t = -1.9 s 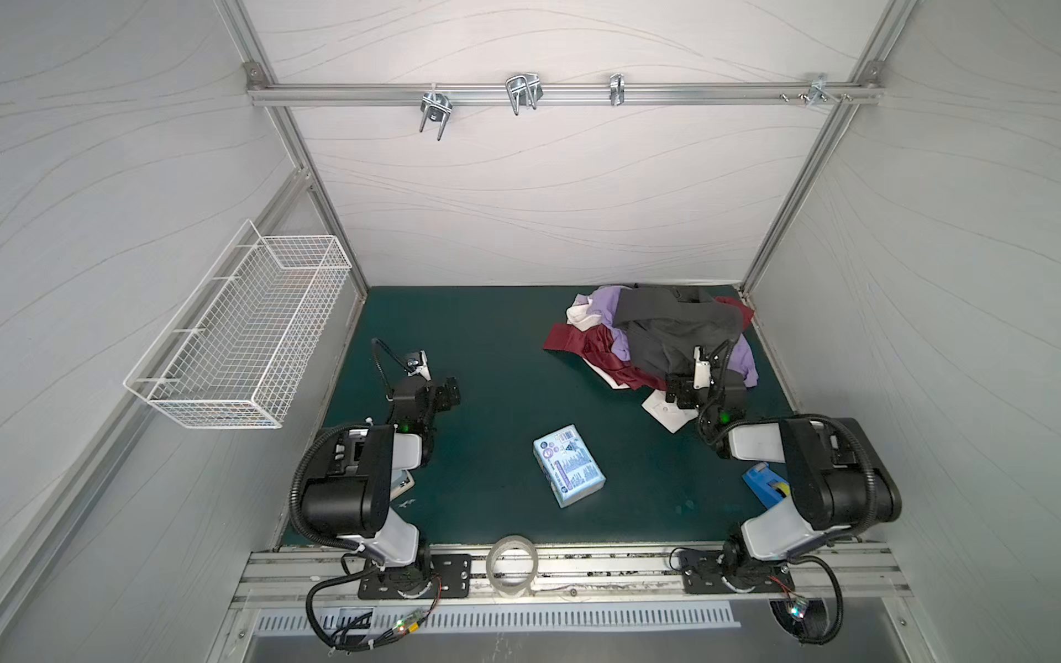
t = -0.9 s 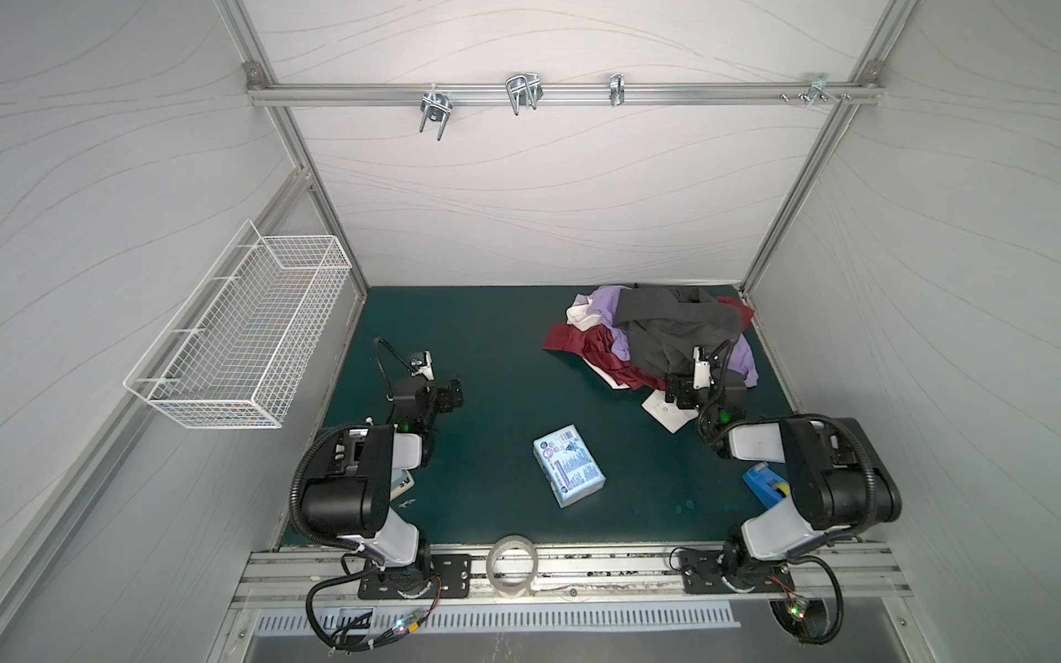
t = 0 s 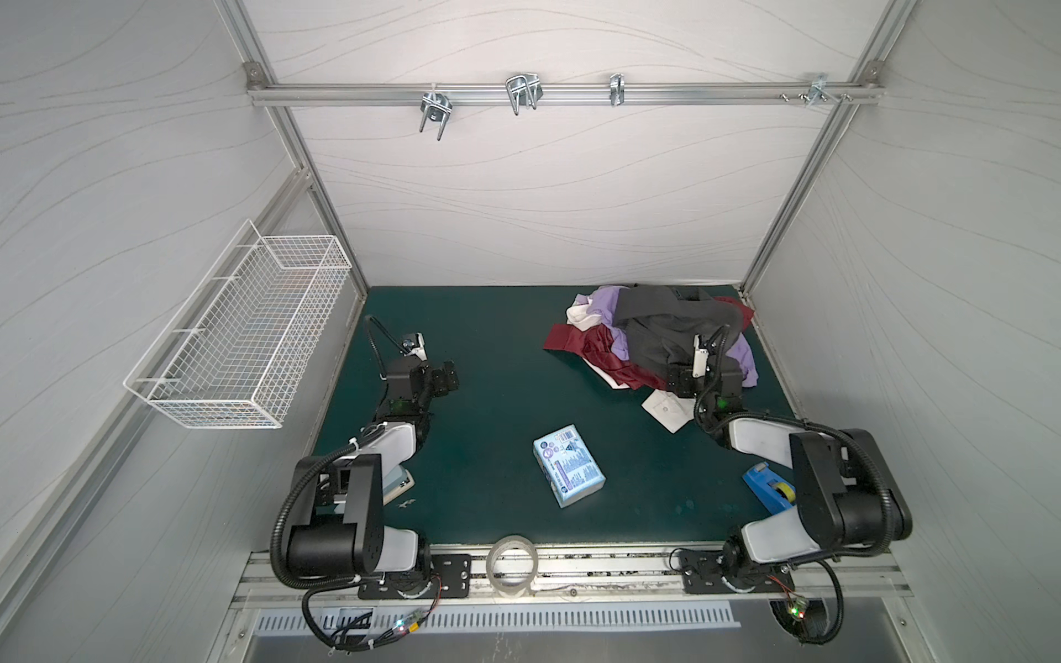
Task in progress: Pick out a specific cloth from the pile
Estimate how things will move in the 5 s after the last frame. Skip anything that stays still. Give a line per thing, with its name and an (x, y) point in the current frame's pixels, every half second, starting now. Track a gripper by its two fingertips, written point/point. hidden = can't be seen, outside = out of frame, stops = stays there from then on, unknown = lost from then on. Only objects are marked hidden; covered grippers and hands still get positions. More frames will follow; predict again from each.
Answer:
left gripper: (453, 365)/(456, 385) (443, 328)/(451, 350) (489, 346)/(484, 371) (504, 366)/(493, 388) (515, 382)/(500, 401) stops
right gripper: (670, 366)/(670, 386) (676, 355)/(673, 375) (708, 353)/(701, 373) (648, 337)/(648, 358) (592, 327)/(598, 345) (581, 303)/(587, 322) (588, 300)/(595, 318) (586, 300)/(594, 318) (590, 300)/(596, 317) (593, 302)/(597, 314) (604, 283)/(607, 293)

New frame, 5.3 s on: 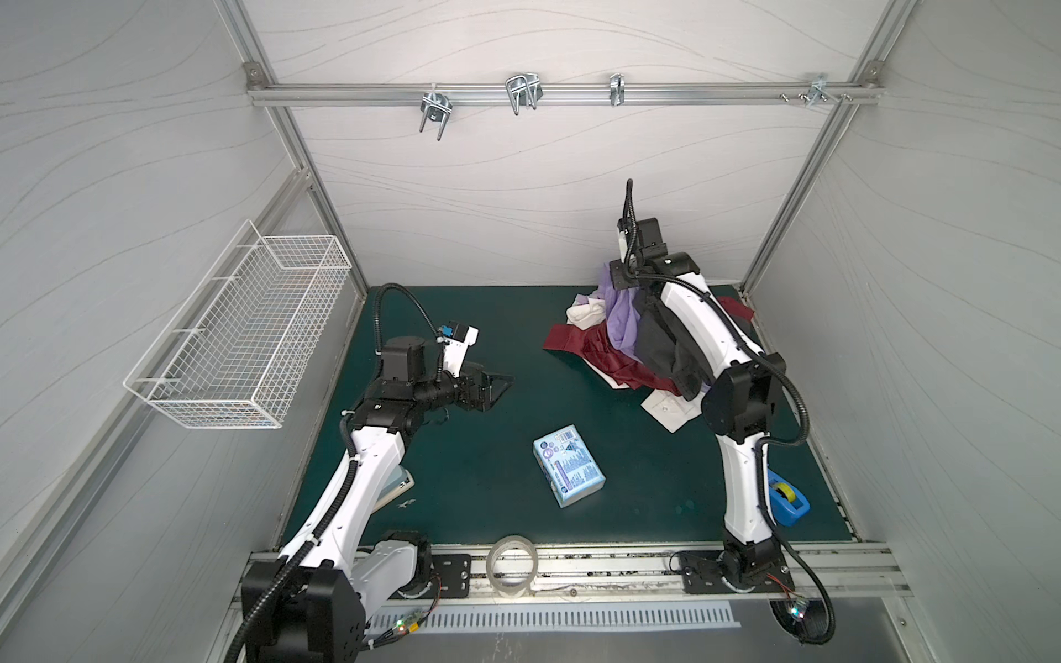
purple shirt: (642, 322) (647, 312) (639, 305) (631, 294) (634, 285) (645, 268) (642, 252) (592, 272) (512, 321) (503, 357) (504, 370)
dark grey cloth: (686, 338) (695, 336) (689, 336) (677, 342) (692, 374) (713, 403) stops
maroon cloth: (630, 345) (628, 345) (616, 340) (601, 330) (596, 323) (603, 325) (608, 326) stops
white cloth: (632, 366) (632, 366) (623, 361) (601, 351) (587, 343) stops
right gripper: (612, 269)/(615, 278) (627, 249)/(630, 259) (615, 243)/(618, 253) (617, 227)/(620, 238) (630, 208)/(632, 220) (660, 172)/(659, 183) (673, 129)/(668, 140) (600, 129)/(596, 137) (502, 207)/(502, 214) (497, 307)/(501, 314) (513, 352)/(518, 360)

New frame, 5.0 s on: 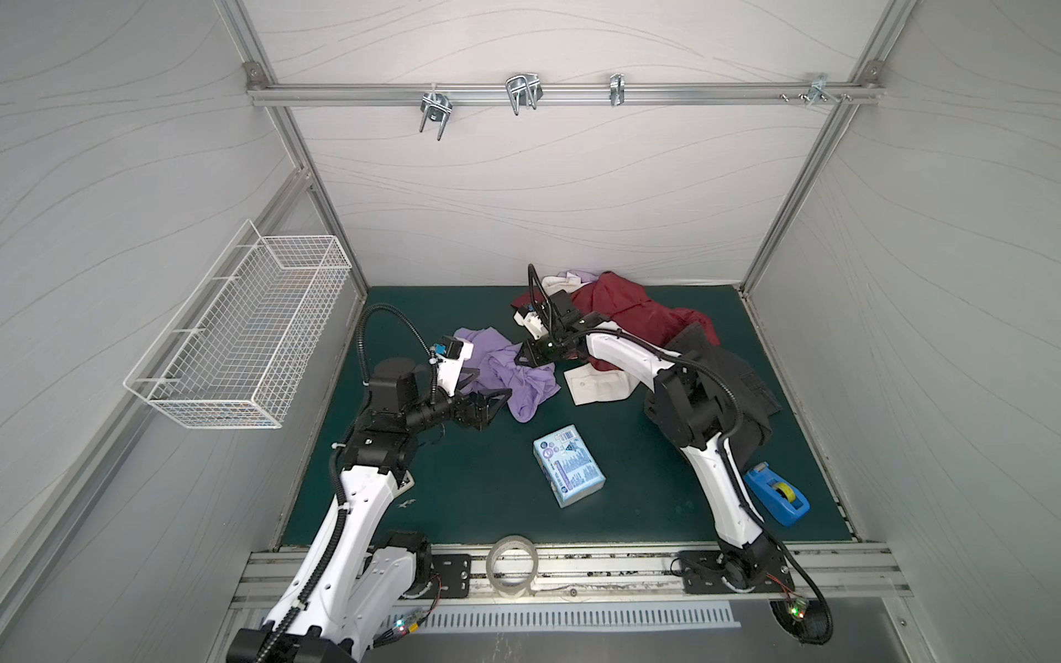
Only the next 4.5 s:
purple shirt: (504, 371) (485, 370) (460, 367) (448, 365) stops
left gripper: (512, 391)/(497, 411) (512, 391)/(497, 411) (512, 391)/(497, 411) (512, 391)/(497, 411) (510, 391)/(497, 411) (497, 382)/(488, 404) (469, 369)/(470, 393) (451, 381)/(456, 401) stops
right gripper: (514, 355)/(519, 363) (496, 364)/(501, 370) (473, 358)/(477, 366) (466, 352)/(471, 366) (506, 344)/(512, 363) (602, 340)/(606, 360) (697, 358)/(699, 380) (703, 390)/(703, 409) (672, 382)/(672, 402) (673, 378)/(673, 398)

